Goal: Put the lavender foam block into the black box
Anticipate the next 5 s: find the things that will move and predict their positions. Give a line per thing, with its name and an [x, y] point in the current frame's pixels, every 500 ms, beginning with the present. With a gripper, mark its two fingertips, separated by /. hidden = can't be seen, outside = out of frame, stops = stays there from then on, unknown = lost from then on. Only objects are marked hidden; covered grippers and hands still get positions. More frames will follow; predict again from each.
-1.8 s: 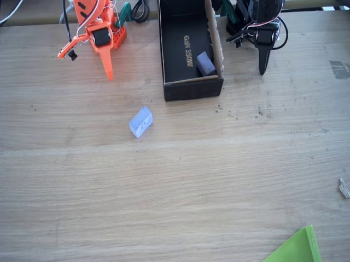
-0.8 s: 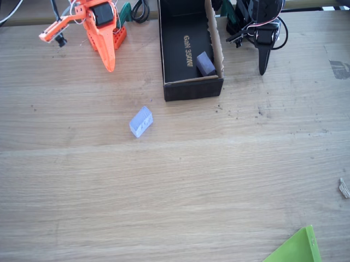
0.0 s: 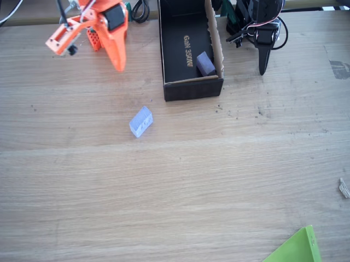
left gripper: [119, 70]/[122, 71] [131, 65]/[135, 65] [129, 68]/[133, 68] [128, 82]/[132, 82] [128, 89]/[135, 92] [128, 90]/[141, 97] [128, 97]/[144, 108] [129, 101]/[147, 115] [130, 93]/[149, 106] [131, 93]/[150, 107] [135, 106]/[153, 118]

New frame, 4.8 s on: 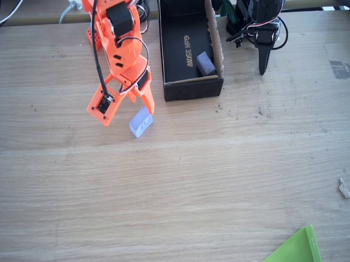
lavender foam block: [141, 122] [141, 122] [141, 122] [141, 122] [142, 112] [147, 94] [170, 51] [195, 21] [198, 22] [195, 31] [192, 40]
left gripper: [134, 102]/[152, 115] [137, 111]/[154, 123] [136, 111]/[153, 125] [136, 110]/[150, 120] [137, 103]/[150, 113] [143, 87]/[154, 99] [163, 44]/[179, 54] [189, 17]/[203, 23] [162, 20]/[173, 24] [122, 30]/[128, 33] [82, 41]/[84, 42]

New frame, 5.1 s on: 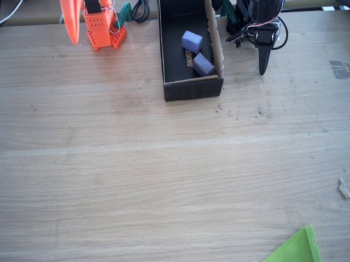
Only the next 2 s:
left gripper: [74, 43]/[75, 44] [87, 69]/[89, 71] [96, 83]/[97, 86] [96, 80]/[97, 83] [97, 80]/[98, 82]

